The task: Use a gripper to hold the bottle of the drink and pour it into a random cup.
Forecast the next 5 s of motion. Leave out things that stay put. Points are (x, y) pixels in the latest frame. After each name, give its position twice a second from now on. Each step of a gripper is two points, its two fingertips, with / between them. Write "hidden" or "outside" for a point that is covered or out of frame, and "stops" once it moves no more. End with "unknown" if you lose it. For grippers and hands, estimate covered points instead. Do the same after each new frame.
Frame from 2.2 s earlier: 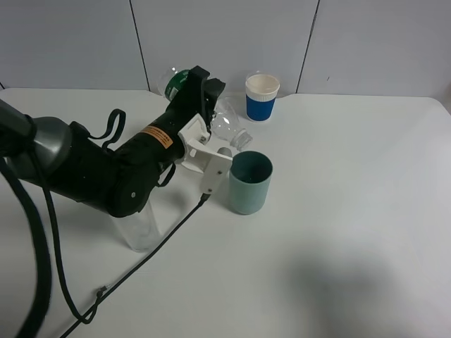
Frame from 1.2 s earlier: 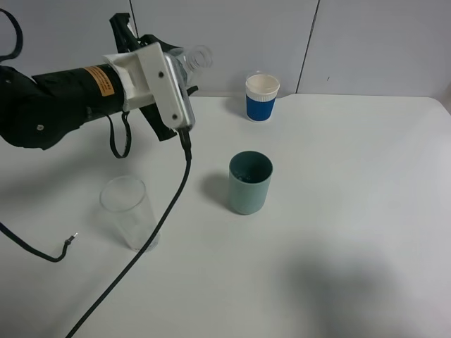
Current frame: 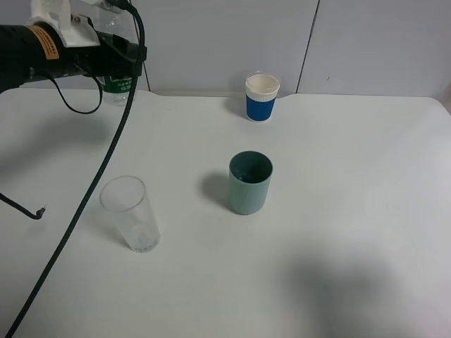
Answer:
clear plastic bottle with green label: (115, 54) (105, 67) (126, 80) (132, 83) (140, 98) (145, 114) (147, 118) (148, 121) stops
black robot gripper: (146, 54)/(120, 41) (136, 81)/(115, 60) (153, 97)/(140, 79) (153, 105)/(148, 84) (165, 101)/(137, 92) (169, 115)/(142, 103) (172, 119)/(145, 106) (172, 122)/(146, 108) (172, 121)/(143, 107) (170, 118)/(138, 105) (162, 118)/(125, 105)

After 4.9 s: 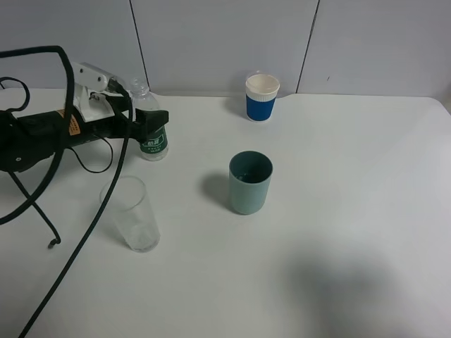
black robot gripper: (168, 115)/(134, 103) (141, 124)/(96, 111) (82, 98)/(56, 82) outside outside outside outside outside outside outside outside

